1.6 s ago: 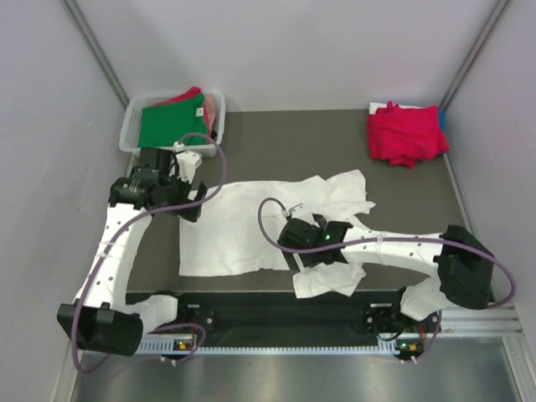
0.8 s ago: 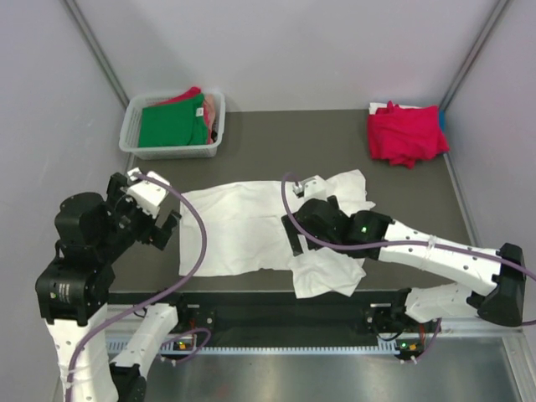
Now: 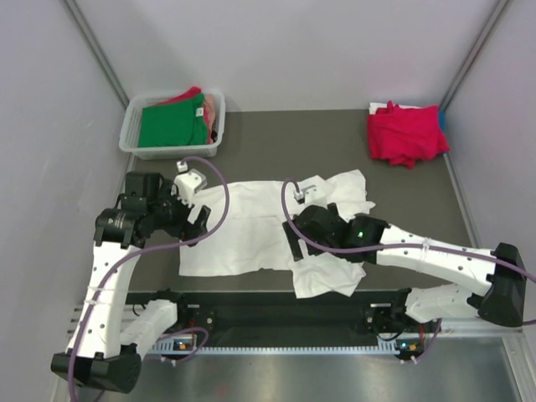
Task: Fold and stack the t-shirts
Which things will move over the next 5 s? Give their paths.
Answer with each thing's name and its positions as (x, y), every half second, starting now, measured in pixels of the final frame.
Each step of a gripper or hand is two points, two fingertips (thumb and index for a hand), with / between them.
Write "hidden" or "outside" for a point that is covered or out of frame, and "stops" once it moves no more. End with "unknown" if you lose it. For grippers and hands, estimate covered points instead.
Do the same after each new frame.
orange wooden rack: hidden hidden hidden hidden hidden hidden hidden hidden (105, 393) (83, 377) (70, 306)
robot's left gripper: (183, 213)/(206, 232) (187, 186)/(212, 203) (195, 76)/(224, 103) (242, 88)/(249, 120) (340, 85)/(323, 111) (368, 88)/(352, 112) (376, 93)/(360, 116) (382, 98)/(365, 119) (382, 101)/(365, 122) (383, 106)/(365, 126) (383, 110)/(363, 130)
robot's right gripper: (292, 246)/(320, 234) (294, 247)/(322, 234) (293, 230)/(322, 218) (298, 230)/(326, 216) (306, 243)/(333, 228) (328, 256)/(355, 241) (335, 261)/(362, 247) (341, 263)/(369, 249) (343, 264)/(371, 250) (345, 266)/(373, 252) (346, 268)/(374, 254)

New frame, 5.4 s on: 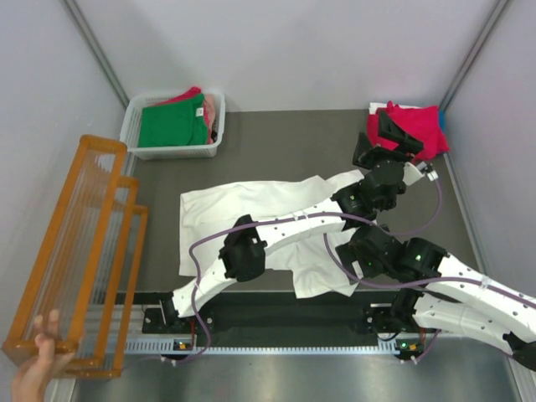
orange wooden rack: (79, 256) (90, 216) (90, 211) (91, 205) stops
human hand: (39, 337)/(39, 317) (31, 281)/(40, 266) outside outside outside outside outside outside outside outside outside
robot's left gripper: (381, 113)/(362, 133) (381, 121)/(360, 140) (380, 127)/(358, 146) (378, 129)/(356, 147) (378, 130)/(356, 148) (367, 116)/(346, 136) (246, 76)/(254, 106) (213, 100)/(230, 127) (177, 127)/(202, 149) (160, 164)/(187, 177) (177, 207)/(197, 218)
robot's right gripper: (346, 269)/(374, 256) (347, 270)/(374, 257) (347, 273)/(375, 260) (347, 273)/(375, 260) (347, 274)/(374, 260) (338, 266)/(366, 254) (321, 244)/(350, 233) (316, 236)/(345, 227) (311, 229)/(341, 220) (311, 220)/(342, 212) (310, 220)/(341, 213)

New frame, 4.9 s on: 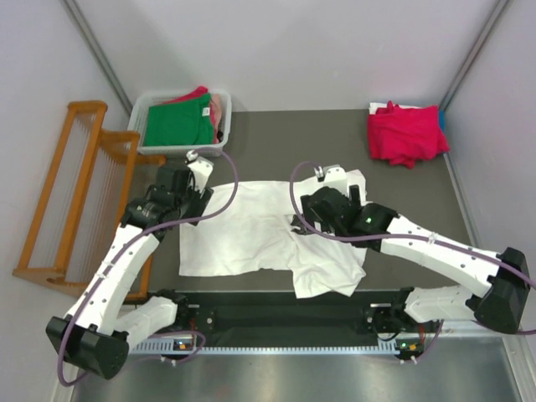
robot's left gripper: (174, 199)/(195, 210) (187, 209)/(203, 218) (184, 225)/(197, 234) (165, 225)/(179, 232) (178, 244)/(188, 251) (176, 255)/(184, 262) (178, 244)/(189, 252) (183, 248)/(192, 255) (185, 246)/(193, 252) (179, 251)/(189, 257) (183, 260)/(188, 263)
robot's right gripper: (311, 218)/(341, 212) (309, 242)/(338, 235) (305, 272)/(331, 260) (304, 275)/(330, 262) (296, 273)/(323, 262) (293, 275)/(320, 265) (302, 292)/(327, 280) (298, 303)/(322, 287) (294, 303)/(318, 287) (293, 302)/(318, 287) (293, 297)/(318, 283)

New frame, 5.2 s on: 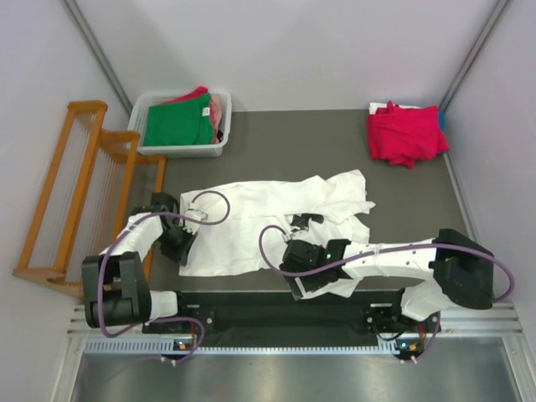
white t-shirt: (276, 231) (276, 231) (276, 231) (276, 231) (278, 232) (278, 230) (278, 224) (277, 216) (276, 210) (276, 205) (276, 205)
robot's left gripper: (184, 264)/(185, 265) (176, 262)/(186, 269) (175, 270)/(183, 276) (179, 272)/(186, 277) (185, 271)/(185, 271) (184, 257)/(184, 257) (180, 229)/(180, 229) (178, 217)/(178, 217) (178, 199)/(178, 199) (177, 184)/(177, 184) (169, 201)/(189, 210)
robot's right gripper: (296, 294)/(318, 282) (296, 288)/(320, 277) (299, 286)/(322, 276) (299, 292)/(322, 281) (312, 288)/(315, 286) (306, 271)/(306, 271) (325, 271)/(325, 271) (333, 234)/(333, 234) (333, 195)/(333, 195) stops

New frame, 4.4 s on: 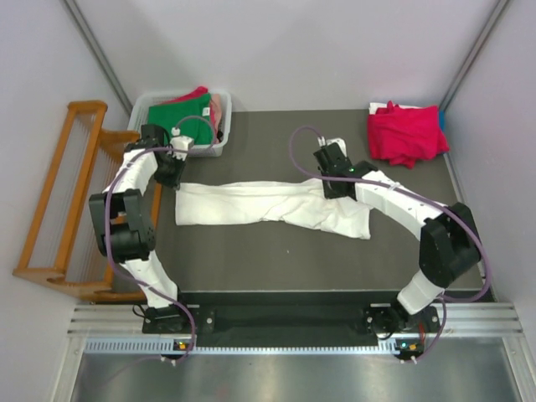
robot's left gripper: (177, 189)/(177, 189) (170, 196)/(188, 204) (169, 193)/(190, 203) (174, 202)/(194, 211) (178, 201)/(198, 212) (180, 198)/(199, 207) (183, 190)/(201, 197) (182, 189)/(200, 196) (184, 191)/(196, 196) (182, 185)/(192, 190) (182, 188)/(192, 192)
robot's right gripper: (333, 191)/(333, 191) (333, 196)/(333, 196) (331, 193)/(331, 193) (331, 167)/(344, 165) (319, 184)/(330, 181) (317, 192)/(326, 190) (322, 187)/(330, 185) stops

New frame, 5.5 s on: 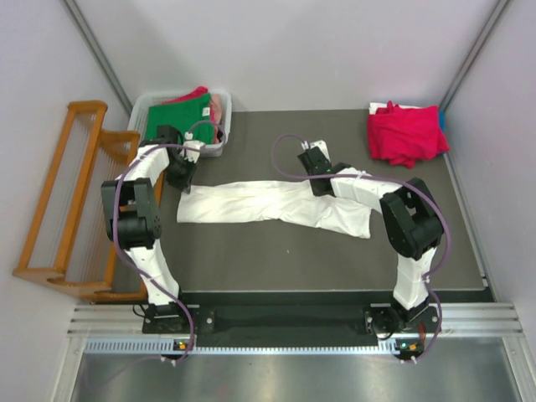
robot's left gripper: (188, 192)/(188, 192) (188, 192)/(188, 192) (187, 189)/(187, 189) (188, 190)/(188, 190) (188, 191)/(188, 191) (185, 184)/(185, 184) (184, 186)/(185, 187) (182, 192)/(191, 195) (177, 178)/(191, 184) (179, 178)/(190, 182) (181, 185)/(192, 189)
robot's right gripper: (323, 188)/(326, 187) (324, 182)/(327, 181) (324, 183)/(332, 181) (325, 188)/(331, 187) (327, 186)/(327, 186) (327, 175)/(327, 175) (325, 188)/(336, 185) (322, 180)/(332, 178) stops

